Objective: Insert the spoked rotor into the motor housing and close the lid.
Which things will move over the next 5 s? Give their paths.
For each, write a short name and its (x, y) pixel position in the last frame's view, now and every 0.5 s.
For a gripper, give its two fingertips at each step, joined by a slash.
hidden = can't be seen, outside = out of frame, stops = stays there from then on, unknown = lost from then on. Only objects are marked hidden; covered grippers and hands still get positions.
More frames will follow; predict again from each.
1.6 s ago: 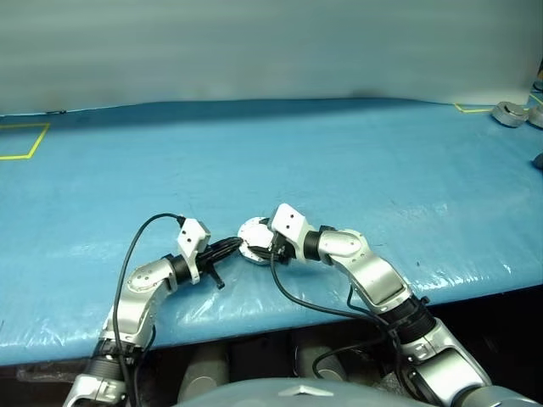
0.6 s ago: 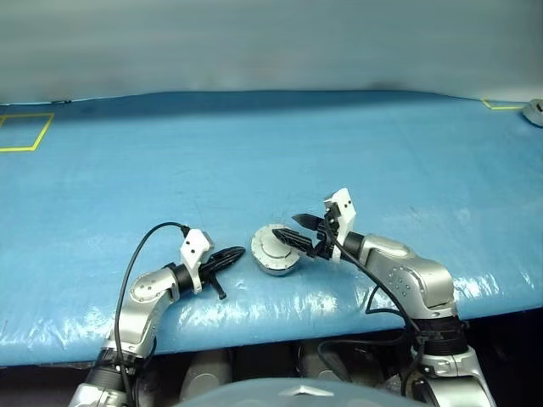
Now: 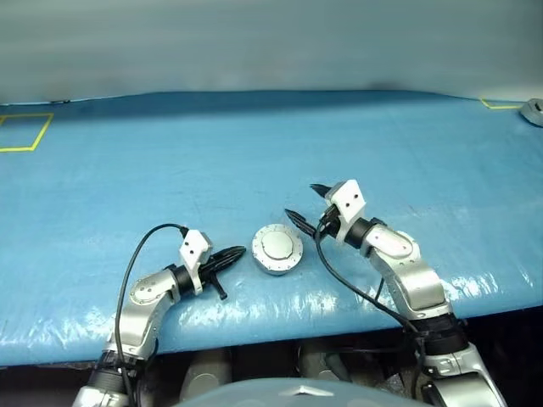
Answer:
left gripper: (246, 249)/(243, 247) (243, 248)/(240, 246) (239, 247)/(237, 245) (237, 246)/(234, 244) (245, 241)/(242, 239) (257, 238)/(253, 235) (257, 243)/(254, 240) (257, 242)/(254, 239) stops
right gripper: (284, 209)/(310, 185) (275, 223)/(298, 199) (267, 237)/(286, 214) (259, 249)/(276, 226) (259, 251)/(273, 226) (259, 252)/(274, 226) (262, 252)/(278, 225) (273, 244)/(292, 222) (287, 229)/(305, 225) (287, 242)/(292, 247) (293, 237)/(296, 242)

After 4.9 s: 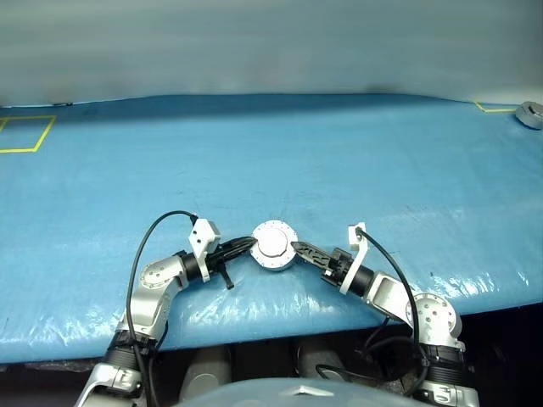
round silver lid: (274, 242) (283, 211) (291, 180) (288, 172) (279, 185) (272, 192) (263, 197) (255, 202) (248, 206) (238, 209) (203, 202)
round metal motor housing: (274, 248) (282, 217) (290, 187) (287, 178) (278, 190) (272, 196) (264, 201) (256, 206) (249, 209) (239, 212) (205, 206)
left gripper: (257, 240)/(254, 237) (263, 231)/(256, 226) (270, 222)/(258, 216) (265, 207)/(258, 204) (264, 197)/(259, 204) (263, 193)/(259, 205) (264, 194)/(260, 208) (264, 195)/(261, 210) (261, 196)/(258, 212) (249, 200)/(249, 215) (187, 196)/(181, 216)
right gripper: (291, 242)/(294, 248) (301, 214)/(303, 222) (312, 185)/(311, 197) (309, 178)/(308, 192) (299, 191)/(301, 203) (292, 198)/(295, 209) (284, 202)/(288, 213) (277, 206)/(281, 217) (274, 209)/(278, 219) (272, 212)/(278, 221) (273, 214)/(283, 220)

